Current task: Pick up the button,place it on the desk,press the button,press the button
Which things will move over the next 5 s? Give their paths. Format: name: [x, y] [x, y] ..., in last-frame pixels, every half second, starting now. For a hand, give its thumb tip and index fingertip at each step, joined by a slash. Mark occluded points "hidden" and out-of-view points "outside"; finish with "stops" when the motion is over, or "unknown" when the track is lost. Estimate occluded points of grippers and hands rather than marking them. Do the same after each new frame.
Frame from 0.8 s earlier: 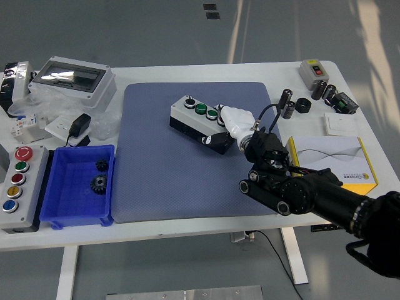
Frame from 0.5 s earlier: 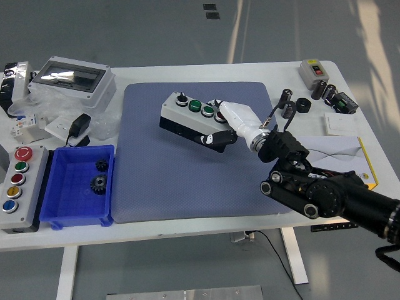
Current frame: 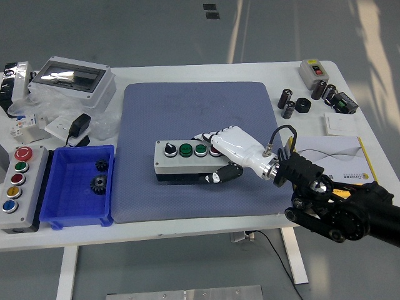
grey four-button control box: [192, 161] [202, 154] [210, 154] [212, 153] [212, 153] [212, 153] [212, 153] [213, 155] [212, 152] stops
white and black robot hand: [201, 179]/[192, 138] [207, 172]/[206, 133] [211, 165]/[206, 130] [208, 147]/[205, 116] [223, 123]/[228, 100] [236, 141]/[235, 125] [242, 150]/[232, 140] [242, 149]/[233, 145] [240, 145]/[228, 141] [245, 143]/[234, 139] [244, 139]/[233, 135]

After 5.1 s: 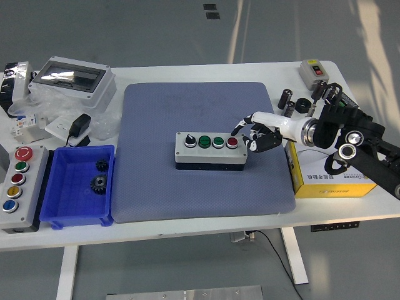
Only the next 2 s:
white and black robot hand: [244, 138]/[232, 134] [278, 120]/[269, 107] [323, 105]/[319, 81] [366, 94]/[345, 69] [392, 64]/[353, 59]

